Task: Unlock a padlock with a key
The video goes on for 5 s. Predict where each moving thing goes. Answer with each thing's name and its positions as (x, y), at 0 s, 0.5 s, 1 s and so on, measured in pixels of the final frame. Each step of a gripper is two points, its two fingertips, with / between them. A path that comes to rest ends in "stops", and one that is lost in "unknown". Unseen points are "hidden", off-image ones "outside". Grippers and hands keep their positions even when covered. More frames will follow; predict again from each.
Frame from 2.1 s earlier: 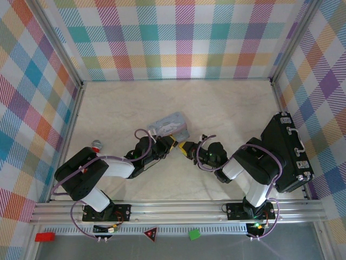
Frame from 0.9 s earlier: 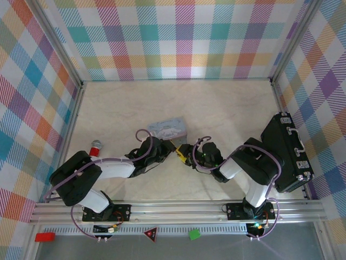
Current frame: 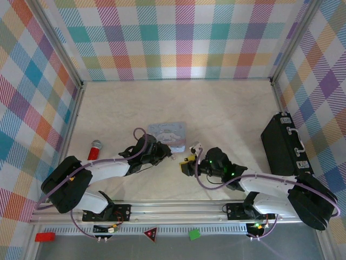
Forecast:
robot's left gripper: (169, 149)/(170, 149) (169, 148)/(170, 147) (169, 149)/(170, 148) (169, 148)/(170, 147) (169, 148)/(170, 147) (169, 148)/(170, 147) (167, 149)/(169, 149) (167, 151)/(170, 150) (163, 150)/(168, 147) (149, 138)/(158, 136) (144, 137)/(155, 135)
robot's right gripper: (181, 162)/(186, 157) (173, 165)/(178, 159) (171, 159)/(175, 154) (171, 157)/(174, 154) (172, 155)/(174, 153) (172, 155)/(173, 154) (170, 158)/(170, 158) (170, 160)/(170, 160) (172, 161)/(172, 161) (175, 159)/(175, 159) (175, 157)/(175, 157)

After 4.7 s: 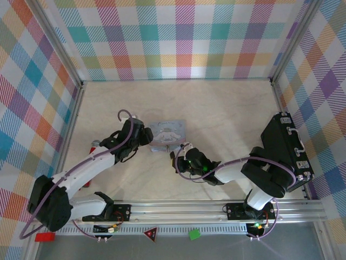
light blue tin box: (167, 136) (169, 132) (170, 131) (170, 131) (170, 131) (170, 131) (170, 132) (172, 132) stops
small black padlock: (172, 154) (174, 150) (176, 149) (177, 150) (177, 150) (178, 150) (179, 151) (180, 151) (181, 150) (181, 148) (182, 147)
small silver key: (173, 160) (176, 155) (178, 155) (178, 156) (178, 157) (179, 157) (181, 158) (181, 158) (180, 157) (180, 155) (180, 153)
robot's left gripper: (138, 135)/(148, 132) (150, 137)/(159, 135) (154, 139)/(162, 136) (154, 139)/(162, 136) (155, 140)/(162, 137) (155, 141)/(163, 138) (155, 141)/(162, 138) (158, 143)/(164, 140) (162, 144)/(169, 141) stops
robot's right gripper: (174, 158)/(174, 158) (176, 154)/(176, 154) (181, 152)/(184, 153) (182, 151)/(189, 150) (175, 151)/(182, 148) (175, 150)/(182, 148) (178, 149)/(180, 149) (180, 150)/(181, 150) (180, 148)/(181, 148) (181, 146)/(182, 147) (182, 145)/(183, 146)

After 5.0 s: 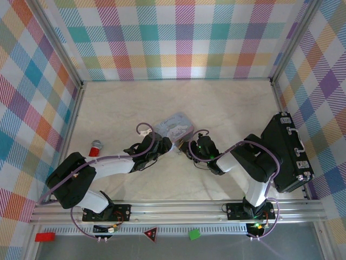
light blue tin box: (174, 132) (173, 131) (173, 131) (170, 127) (166, 115) (163, 110) (162, 107) stops
small black padlock: (182, 147) (185, 144) (188, 140) (199, 145) (202, 155) (200, 159) (197, 161) (194, 162) (192, 163) (193, 165) (193, 166)
small silver key: (180, 153) hidden hidden hidden (204, 165) (202, 167) (200, 169) (197, 168) (196, 168) (196, 170) (195, 172)
robot's left gripper: (163, 144)/(169, 142) (163, 144)/(169, 141) (162, 144)/(169, 141) (152, 138)/(160, 136) (147, 125)/(154, 122) (141, 114)/(149, 110) (118, 123)/(129, 119) (100, 148)/(113, 144) (103, 150)/(116, 146) stops
robot's right gripper: (182, 145)/(183, 146) (184, 141)/(184, 142) (186, 138)/(187, 139) (199, 141)/(200, 141) (202, 155)/(204, 155) (201, 158)/(203, 158) (197, 163)/(199, 162) (194, 161)/(196, 161) (194, 163)/(196, 162) (193, 165)/(197, 162) (194, 163)/(201, 158)

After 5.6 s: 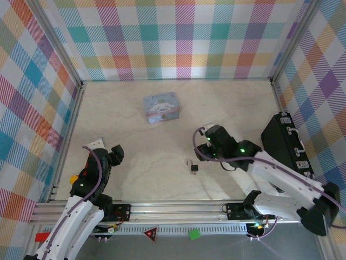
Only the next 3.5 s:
robot's left gripper: (102, 150)/(116, 146) (92, 144)/(112, 135) (86, 138)/(106, 129) (104, 130)/(124, 128) (109, 129)/(128, 128) stops
robot's right gripper: (200, 149)/(212, 143) (208, 143)/(228, 135) (216, 143)/(237, 136) (223, 137)/(244, 133) (230, 134)/(250, 133) (231, 129)/(250, 129) (232, 124)/(250, 124) (229, 125)/(247, 125)

